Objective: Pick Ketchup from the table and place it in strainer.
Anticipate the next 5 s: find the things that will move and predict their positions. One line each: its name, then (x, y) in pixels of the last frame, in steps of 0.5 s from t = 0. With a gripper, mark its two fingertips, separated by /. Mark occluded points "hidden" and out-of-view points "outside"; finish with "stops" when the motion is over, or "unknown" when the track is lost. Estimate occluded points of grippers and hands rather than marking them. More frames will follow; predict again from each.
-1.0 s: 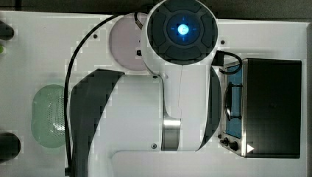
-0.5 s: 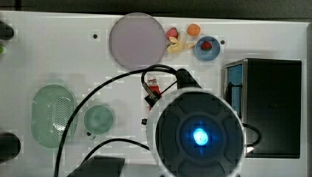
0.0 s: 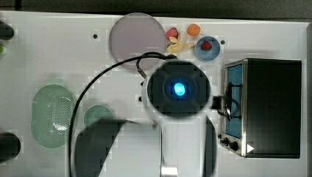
red ketchup bottle: hidden hidden hidden hidden (157, 97) (161, 94) (154, 95) (147, 96) (116, 102) (74, 103) (52, 109)
gripper: (175, 118)/(153, 93) (170, 107)/(146, 99) (170, 96)/(147, 98) (169, 96)/(148, 99) (166, 111)/(149, 113) (168, 104)/(153, 105) (172, 108)/(155, 110) (158, 110)/(138, 113) (118, 113)/(98, 116) (77, 112)/(58, 113) (51, 126)/(33, 126)

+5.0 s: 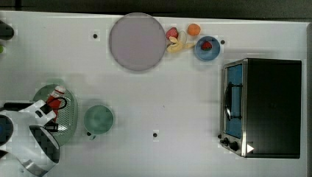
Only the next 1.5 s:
red ketchup bottle: (51, 110) (55, 113) (60, 117) (59, 119)
gripper: (51, 126)/(33, 126) (57, 127)/(36, 126) (61, 122)/(38, 118) (59, 109)/(31, 97)

